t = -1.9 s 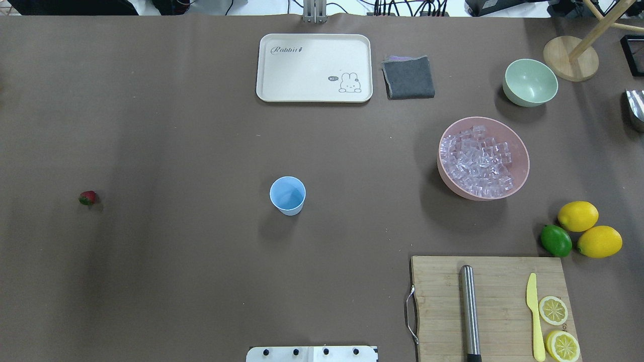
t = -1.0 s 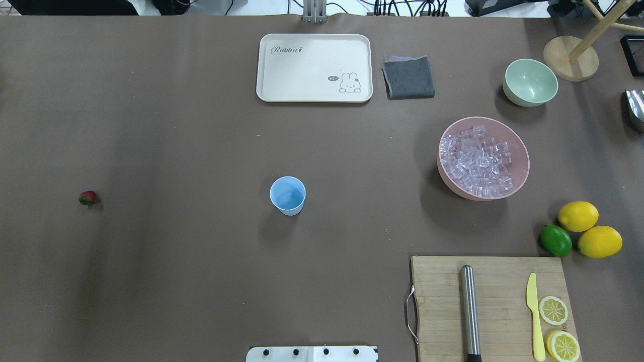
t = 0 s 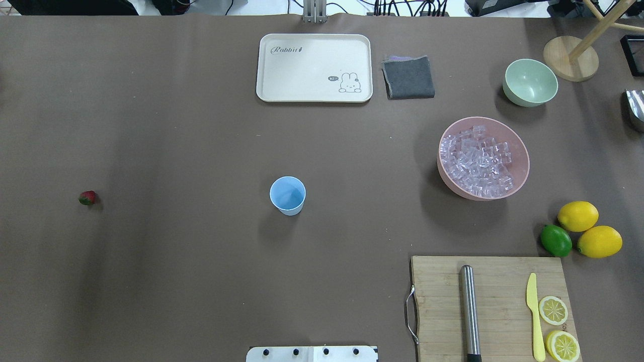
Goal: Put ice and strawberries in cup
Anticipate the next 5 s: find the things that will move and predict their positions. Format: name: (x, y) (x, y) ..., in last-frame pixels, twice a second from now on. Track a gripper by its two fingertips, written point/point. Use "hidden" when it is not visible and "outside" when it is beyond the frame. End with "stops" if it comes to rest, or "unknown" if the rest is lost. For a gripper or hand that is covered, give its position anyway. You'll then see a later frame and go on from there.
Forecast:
robot's right gripper: outside outside outside outside outside (592, 126)/(630, 122) (517, 133)/(553, 131) (476, 150)/(511, 146) (470, 147)/(505, 143) (470, 151)/(504, 147) (465, 155)/(497, 151)

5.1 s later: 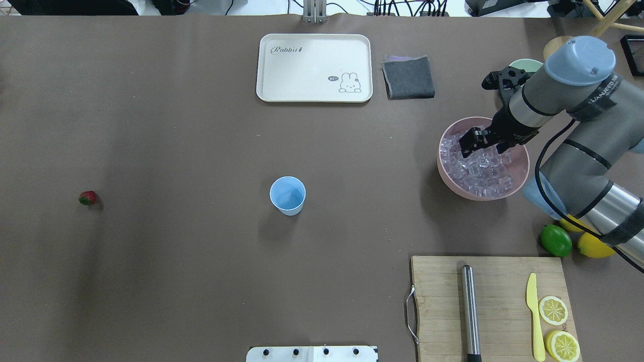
clear ice cube: (467, 158) (467, 158) (468, 155) (469, 150) (446, 150) (393, 157) (340, 165) (309, 179) (289, 194) stops
robot's right gripper: (464, 155)/(497, 151) (464, 157)/(494, 153) (469, 158)/(487, 156) (471, 153)/(479, 152) (464, 139)/(472, 138) (417, 133)/(426, 134) (333, 156)/(342, 157) (291, 183)/(301, 184) (286, 188)/(295, 189) (279, 193)/(299, 194) (273, 176)/(312, 179)

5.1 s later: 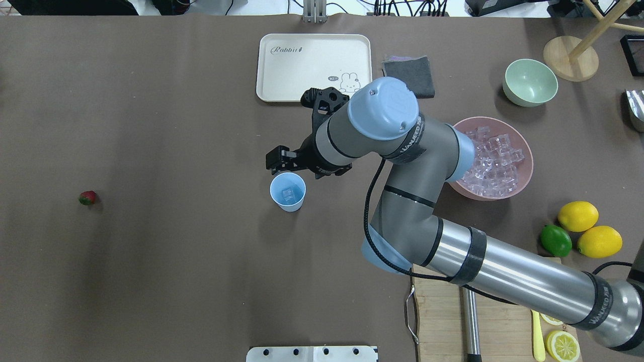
robot's right gripper: (275, 172)/(315, 175) (321, 134)/(359, 140) (377, 113)/(413, 116) (429, 122)/(467, 122) (471, 121)/(511, 123) (460, 127)/(501, 137) (465, 140)/(504, 149) (460, 154)/(494, 162) (461, 157)/(495, 164) (463, 159)/(496, 166) (469, 161)/(491, 165)

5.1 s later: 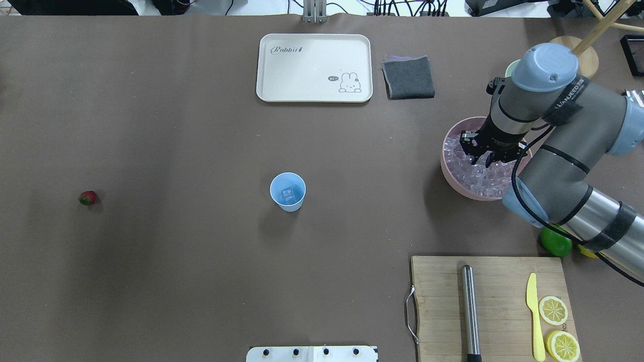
clear ice cube: (481, 162) (474, 150) (466, 138) (400, 144) (318, 185) (293, 196) (287, 198) stops
robot's left gripper: outside outside outside outside outside outside outside outside outside outside outside/(5, 130)
robot's right gripper: (471, 161)/(490, 165) (478, 153)/(488, 156) (451, 135)/(462, 138) (370, 145)/(381, 148) (310, 182)/(320, 184) (287, 194)/(297, 195) (282, 193)/(294, 194) (269, 173)/(306, 178) (279, 151)/(320, 159) (345, 119)/(384, 127) (422, 104)/(458, 110)

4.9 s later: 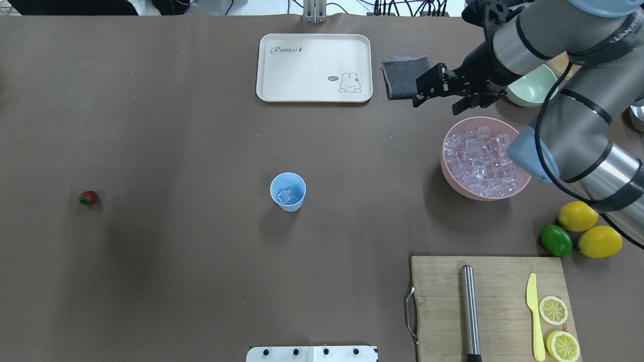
red strawberry: (89, 198) (89, 198) (89, 198) hidden hidden hidden (89, 198) (96, 185) (106, 168) (168, 168) (237, 174)
robot's left gripper: outside (13, 159)/(45, 162) (46, 174)/(79, 181) (67, 185)/(98, 193) (75, 190)/(105, 199) (79, 193)/(104, 201) (89, 196)/(100, 199) (88, 187)/(99, 190) (112, 160)/(123, 162) (180, 151)/(191, 150) (234, 174)/(246, 171)
robot's right gripper: (410, 105)/(447, 112) (472, 104)/(507, 108) (486, 106)/(521, 110) (487, 107)/(521, 111) (487, 108)/(522, 112) (488, 109)/(522, 113) (487, 108)/(522, 113) (487, 108)/(521, 112) (488, 106)/(522, 110) (504, 93)/(540, 97) (529, 90)/(565, 90)

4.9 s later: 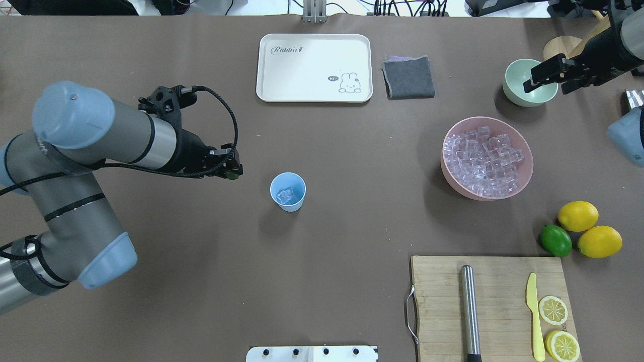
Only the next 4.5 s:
red strawberry: (232, 172) (264, 186) (290, 186) (291, 181) (291, 193) stops
robot's left gripper: (227, 171)/(239, 168) (266, 189)/(279, 186) (281, 187)/(294, 184) (279, 183)/(291, 181) (272, 183)/(297, 179) (246, 162)/(283, 157) (187, 129)/(224, 130) (116, 114)/(154, 115) (25, 117)/(66, 121) outside
robot's right gripper: (525, 89)/(561, 90) (538, 95)/(574, 94) (541, 98)/(577, 96) (542, 99)/(577, 98) (542, 98)/(577, 97) (546, 95)/(582, 94) (566, 98)/(603, 93) (605, 103)/(643, 97) outside outside

